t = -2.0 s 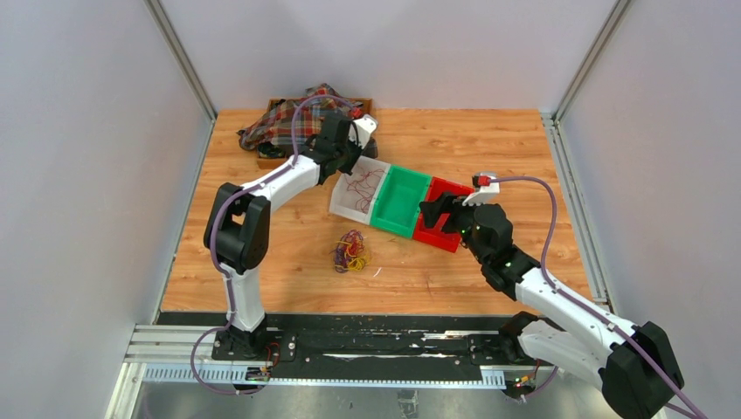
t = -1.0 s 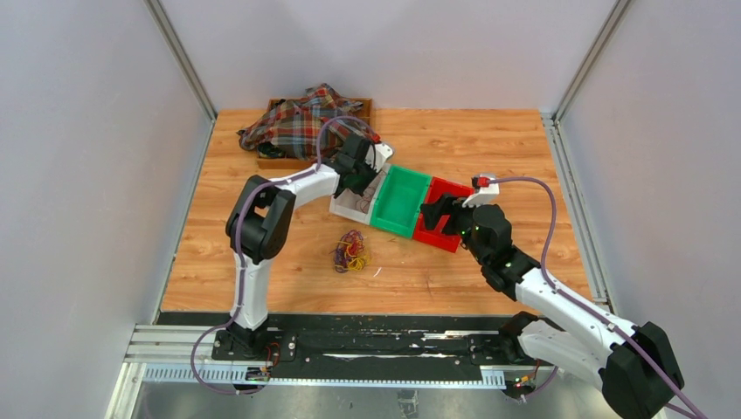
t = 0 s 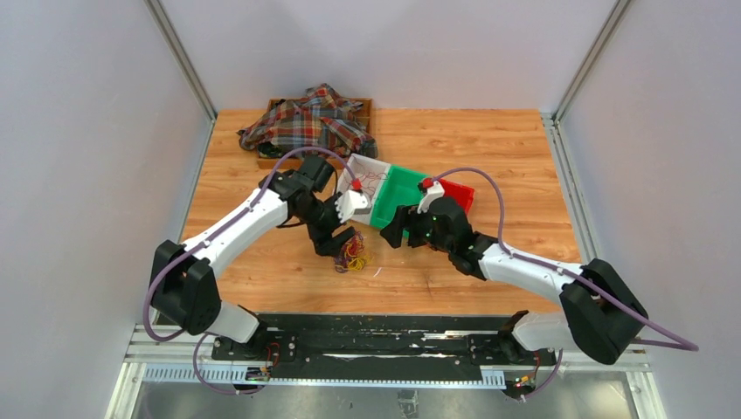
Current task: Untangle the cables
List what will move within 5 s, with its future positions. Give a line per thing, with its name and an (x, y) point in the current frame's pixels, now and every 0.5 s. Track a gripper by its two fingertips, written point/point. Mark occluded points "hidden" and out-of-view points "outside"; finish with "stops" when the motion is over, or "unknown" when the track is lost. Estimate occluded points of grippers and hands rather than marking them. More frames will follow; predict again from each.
yellow cable: (354, 256) (354, 256) (353, 254) (345, 247) (340, 242) (339, 244) (339, 254) (338, 256) (339, 247) (348, 240) (354, 215)
long yellow cable: (354, 256) (354, 256) (353, 255) (345, 249) (340, 245) (339, 248) (338, 259) (336, 263) (337, 258) (345, 264) (346, 252)
robot's left gripper: (333, 233)/(339, 255) (338, 234)/(341, 256) (343, 247)/(343, 251) (340, 235)/(340, 235) (337, 230)/(337, 230) (341, 227)/(341, 227) (348, 229)/(348, 229) (351, 209)/(351, 209) (345, 202)/(345, 202) (347, 200)/(347, 200) (350, 178)/(350, 178)
robot's right gripper: (382, 231)/(404, 227) (380, 229)/(401, 224) (381, 225)/(402, 221) (379, 227)/(400, 220) (363, 236)/(384, 218) (356, 243)/(376, 219) (342, 223)/(365, 201) (337, 232)/(359, 214) (360, 228)/(382, 207) (330, 220)/(345, 199) (329, 228)/(339, 216)

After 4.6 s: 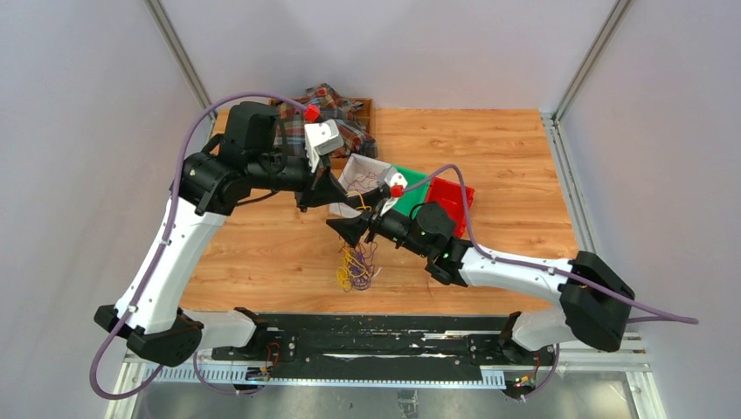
tangled multicolour cable bundle: (358, 265) (351, 251) (350, 244) (361, 255) (361, 258) (364, 251) (366, 243) (359, 247) (343, 262) stops
yellow cable: (352, 240) (355, 211) (354, 180) (341, 140) (230, 3) (319, 89) (355, 139) (357, 134) (351, 127) (361, 132) (402, 165)
long yellow cable: (348, 269) (345, 249) (348, 242) (362, 258) (356, 254) (366, 248) (369, 236) (361, 237) (351, 250) (352, 244) (351, 240)
robot's left gripper: (348, 197)/(348, 197) (350, 172)/(350, 172) (343, 143)/(343, 143) (320, 94)/(320, 94) outside (286, 63)/(286, 63) (343, 129)/(343, 129) (342, 123)/(342, 123) (332, 112)/(332, 112) (343, 113)/(343, 113) (406, 161)/(406, 161)
robot's right gripper: (327, 221)/(341, 201) (332, 230)/(341, 219) (340, 240)/(350, 232) (348, 245)/(357, 239) (355, 247)/(357, 246) (348, 241)/(367, 229) (384, 217)/(408, 206) (371, 235)/(393, 227) (339, 263)/(355, 255) (347, 237)/(369, 225) (453, 207)/(479, 215)

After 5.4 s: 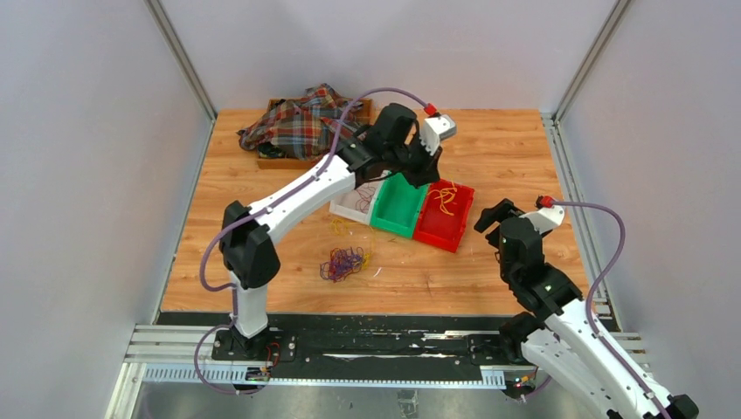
yellow cable: (445, 199) (442, 220) stops
robot's left gripper: (439, 180)/(439, 180) (432, 173)/(447, 193) (356, 191)/(366, 213) (333, 214)/(339, 225) (334, 220)/(335, 231) (333, 230)/(333, 231) (329, 203)/(329, 204) (333, 219)/(332, 243) (338, 217)/(333, 234) (335, 230)/(334, 233) (331, 198)/(331, 198)
robot's right gripper: (487, 210)/(511, 224) (488, 211)/(513, 226) (455, 211)/(479, 220) (420, 219)/(442, 220) (420, 217)/(439, 218) (420, 217)/(436, 219) (413, 214)/(429, 215) (411, 214)/(430, 215) (416, 215)/(436, 216) (420, 214)/(438, 216) (413, 212)/(432, 213)

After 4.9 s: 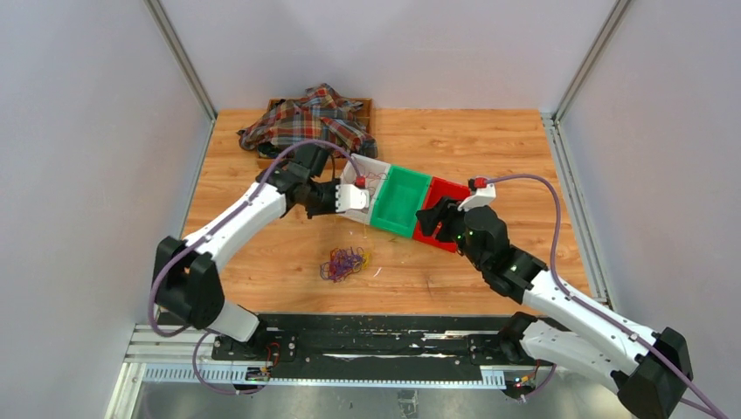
tangled multicolour cable bundle: (344, 264) (342, 264) (337, 269) (332, 271) (328, 267) (324, 263) (322, 264) (325, 267) (325, 265) stops
long yellow cable: (357, 236) (351, 218) (343, 196) (321, 175) (281, 152) (242, 129) (242, 124) (252, 125) (269, 138) (314, 199) (330, 229)
robot's left gripper: (331, 209)/(331, 209) (336, 171)/(336, 171) (336, 149)/(336, 149) (320, 124)/(320, 124) (278, 50)/(278, 50) outside outside outside (191, 6)/(191, 6) (289, 155)/(289, 155) (297, 196)/(314, 218)
robot's right gripper: (418, 212)/(437, 213) (375, 212)/(397, 203) (343, 224)/(360, 207) (329, 239)/(346, 223) (324, 248)/(339, 235) (327, 252)/(343, 240) (329, 254)/(348, 239) (307, 250)/(324, 228) (300, 232)/(300, 231) (312, 225)/(313, 224) (313, 230)/(314, 229)

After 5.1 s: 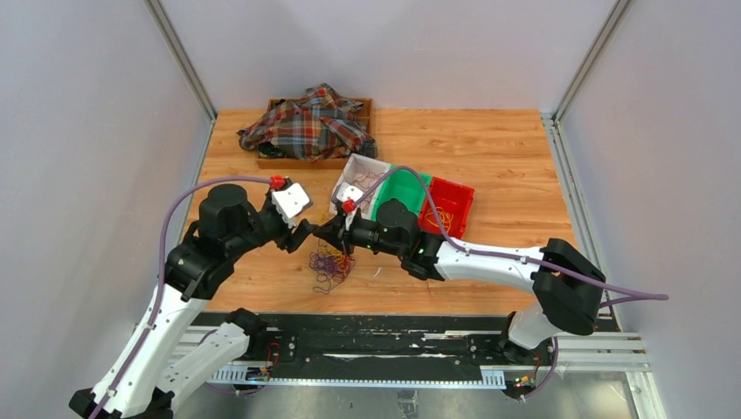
long yellow cable: (331, 234) (333, 238) (333, 241) (334, 241) (334, 240) (335, 240) (334, 206) (332, 170) (331, 134) (399, 178) (428, 172)
robot's left gripper: (304, 203)/(319, 224) (322, 220)/(329, 229) (321, 217)/(328, 221) (326, 219)/(330, 221) (323, 215)/(323, 215) (323, 204)/(323, 204) (309, 165)/(309, 165) (273, 102)/(273, 102) (307, 97)/(307, 97) (384, 111)/(384, 111) (421, 114)/(421, 114)
robot's right gripper: (312, 234)/(313, 233) (316, 239)/(317, 239) (316, 232)/(316, 231) (315, 233)/(316, 232) (315, 232)/(316, 230) (307, 238)/(315, 230) (309, 243)/(316, 236) (318, 252)/(327, 244) (347, 212)/(363, 203) (437, 183)/(461, 186) (485, 191)/(514, 204)

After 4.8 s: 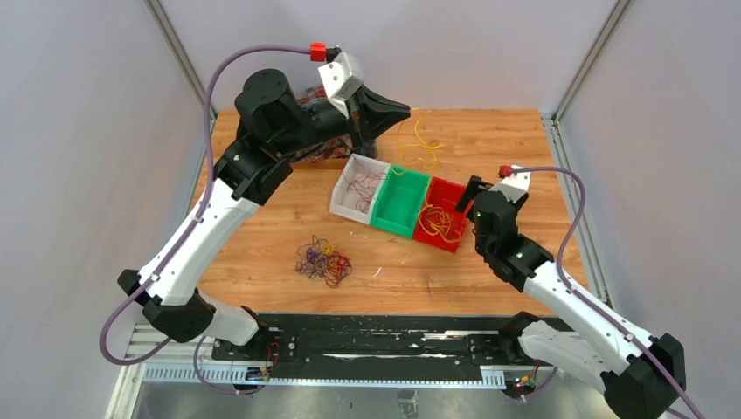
long yellow cable: (425, 169) (435, 177) (439, 185) (440, 195) (444, 207) (443, 212) (442, 218) (440, 221) stops
robot's left gripper: (410, 111)/(410, 111) (434, 115)/(434, 115) (446, 125)/(446, 125) (449, 126)/(449, 126) (452, 180)/(452, 180) (446, 196)/(446, 196) (443, 200)/(444, 200) (431, 188)/(440, 216) (343, 174)/(355, 207) (321, 233)/(333, 251) (324, 239)/(328, 242)
robot's right gripper: (469, 189)/(497, 198) (493, 195)/(521, 210) (506, 193)/(533, 211) (507, 195)/(532, 212) (512, 194)/(537, 212) (516, 194)/(541, 213) (515, 195)/(540, 214) (503, 191)/(530, 209) (465, 185)/(495, 196) (419, 208)/(448, 210) (424, 210)/(451, 214)

